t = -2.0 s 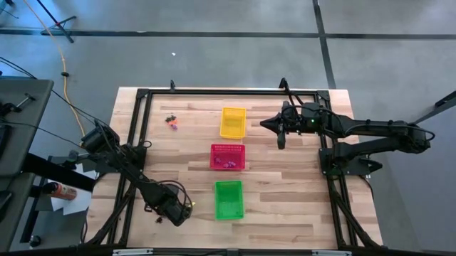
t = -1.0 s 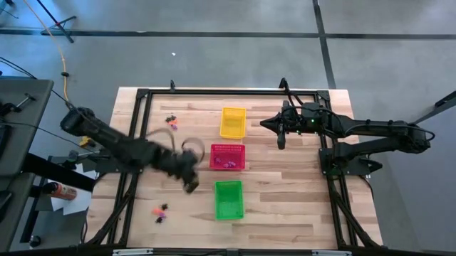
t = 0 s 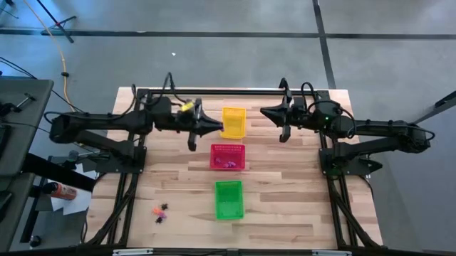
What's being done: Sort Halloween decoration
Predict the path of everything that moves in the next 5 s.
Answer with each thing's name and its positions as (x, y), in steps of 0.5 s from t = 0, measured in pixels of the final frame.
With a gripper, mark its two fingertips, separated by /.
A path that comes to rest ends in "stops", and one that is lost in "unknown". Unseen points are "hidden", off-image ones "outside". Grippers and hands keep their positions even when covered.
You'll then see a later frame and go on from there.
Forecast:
purple toy spider: (222, 130) (226, 136) (228, 144) (231, 152) (232, 157) stops
robot's left gripper: (223, 125)/(223, 125) (228, 131)/(228, 131) (233, 153)/(233, 153) (231, 153)/(232, 156) (228, 130)/(230, 137) (206, 108)/(205, 116) (207, 119)/(207, 120) (207, 122)/(207, 122) (185, 104)/(185, 104) (172, 120)/(172, 119) (168, 126)/(174, 124)

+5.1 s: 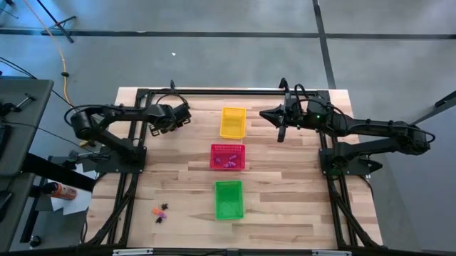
purple toy spider: hidden hidden hidden (204, 110) hidden hidden hidden hidden hidden (226, 154) (226, 154)
robot's left gripper: (170, 127)/(176, 124) (172, 129)/(175, 128) (179, 128)/(179, 128) (207, 114)/(207, 114) (209, 125)/(209, 125) (216, 125)/(216, 125) (229, 150)/(229, 150) (227, 155)/(227, 156) (226, 152)/(226, 157) (223, 128)/(224, 135) (211, 122)/(211, 123)
robot's right gripper: (260, 113)/(260, 113) (260, 114)/(260, 113) (260, 114)/(260, 113) (260, 110)/(260, 109) (259, 124)/(259, 123) stops

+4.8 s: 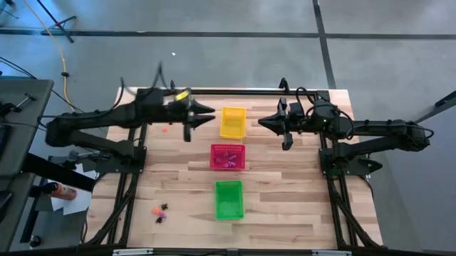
purple toy spider: (162, 215) (162, 215) (162, 215) (162, 215) hidden hidden hidden hidden hidden (224, 124) (224, 124)
robot's left gripper: (215, 111)/(215, 117) (212, 126)/(212, 126) (209, 137)/(209, 137) (170, 207)/(170, 207) (165, 221)/(164, 224) (165, 215)/(162, 222) (164, 214)/(162, 218) (166, 210)/(166, 210) (193, 155)/(193, 156) (223, 108)/(223, 109) (225, 125)/(225, 125)

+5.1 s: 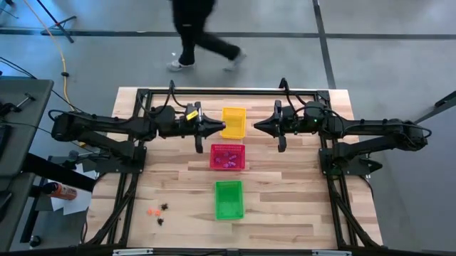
purple toy spider: (224, 124) hidden hidden hidden hidden (228, 160) stops
robot's left gripper: (225, 124)/(225, 125) (232, 138)/(232, 138) (230, 156)/(230, 156) (230, 155)/(230, 158) (231, 141)/(231, 149) (217, 107)/(217, 115) (213, 114)/(214, 122) stops
robot's right gripper: (254, 126)/(254, 125) (254, 123)/(254, 122) (254, 122)/(254, 121) (254, 121)/(254, 121) (254, 121)/(254, 121) (256, 117)/(256, 116) (254, 117)/(254, 117) (257, 104)/(258, 102) (289, 107)/(299, 107) (296, 120)/(304, 123) (293, 122)/(301, 125)

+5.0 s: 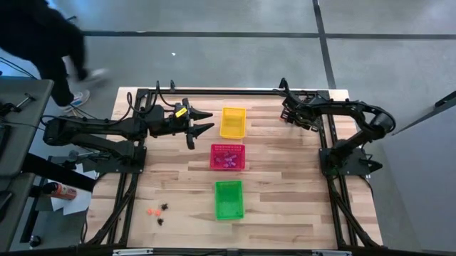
robot's left gripper: (213, 115)/(215, 124) (212, 113)/(214, 121) (212, 113)/(214, 121) (212, 113)/(214, 121) (212, 113)/(214, 121) (208, 109)/(210, 117) (197, 97)/(199, 104) (211, 115)/(212, 124) (210, 114)/(210, 123) (198, 102)/(198, 111) (198, 101)/(199, 110)
robot's right gripper: (293, 122)/(301, 125) (291, 119)/(298, 121) (289, 116)/(295, 118) (288, 119)/(294, 120) (290, 119)/(293, 120) (291, 114)/(291, 114) (268, 95)/(268, 95) (250, 119)/(250, 119) (248, 117)/(248, 117) (237, 106)/(237, 106) (234, 120)/(235, 119)

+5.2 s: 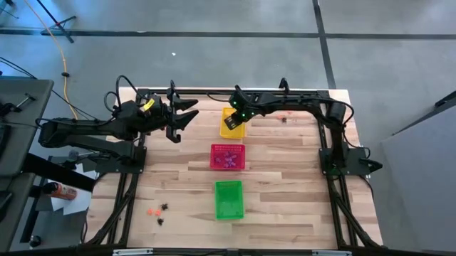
robot's left gripper: (198, 101)/(199, 110) (199, 102)/(200, 112) (201, 103)/(202, 112) (205, 111)/(206, 120) (208, 105)/(211, 112) (167, 110)/(174, 113) (164, 114)/(171, 115) (162, 115)/(169, 116) (160, 121)/(167, 123) (164, 125)/(171, 126) (167, 123)/(172, 124)
robot's right gripper: (234, 121)/(236, 119) (229, 111)/(234, 107) (243, 104)/(246, 98) (246, 123)/(246, 115) (246, 118)/(247, 111) (246, 120)/(247, 114) stops

